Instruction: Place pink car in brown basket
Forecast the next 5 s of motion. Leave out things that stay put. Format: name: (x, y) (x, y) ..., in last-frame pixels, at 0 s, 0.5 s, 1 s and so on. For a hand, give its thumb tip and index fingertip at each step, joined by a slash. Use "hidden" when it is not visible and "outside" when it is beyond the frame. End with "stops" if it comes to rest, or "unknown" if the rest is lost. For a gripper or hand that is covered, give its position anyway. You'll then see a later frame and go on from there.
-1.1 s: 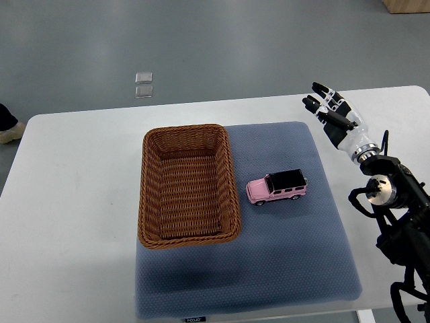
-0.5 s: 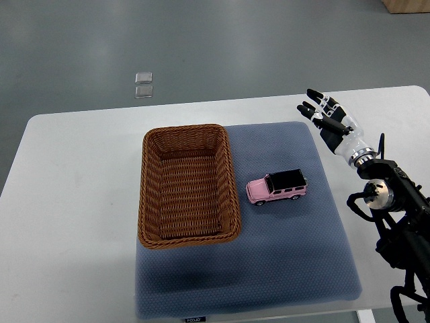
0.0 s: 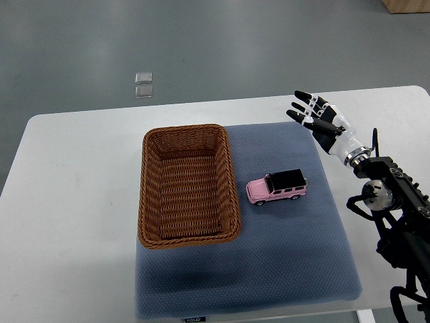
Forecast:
pink toy car: (277, 187) (277, 187) (277, 187) (277, 187) (277, 187) (277, 187) (274, 172) (271, 154) (243, 138) (203, 144) (192, 166)
white and black robot hand: (288, 112)/(296, 93) (289, 123)/(293, 95) (294, 146)/(292, 113) (289, 171)/(282, 138) (288, 192)/(275, 162) (289, 198)/(276, 168) (287, 184)/(278, 155) (283, 166)/(279, 138) (257, 149)/(252, 120) (219, 150)/(208, 123) (213, 166)/(196, 141)

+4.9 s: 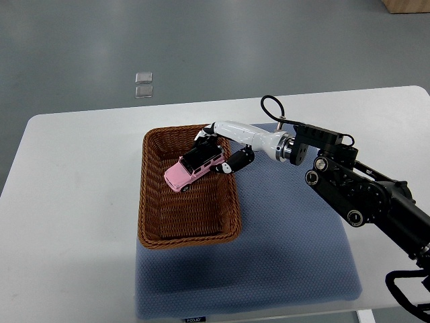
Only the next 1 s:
pink toy car: (194, 168) (185, 159) (183, 157)
white and black robot hand: (211, 169)/(194, 145) (218, 156)/(204, 127) (270, 106)/(274, 82)

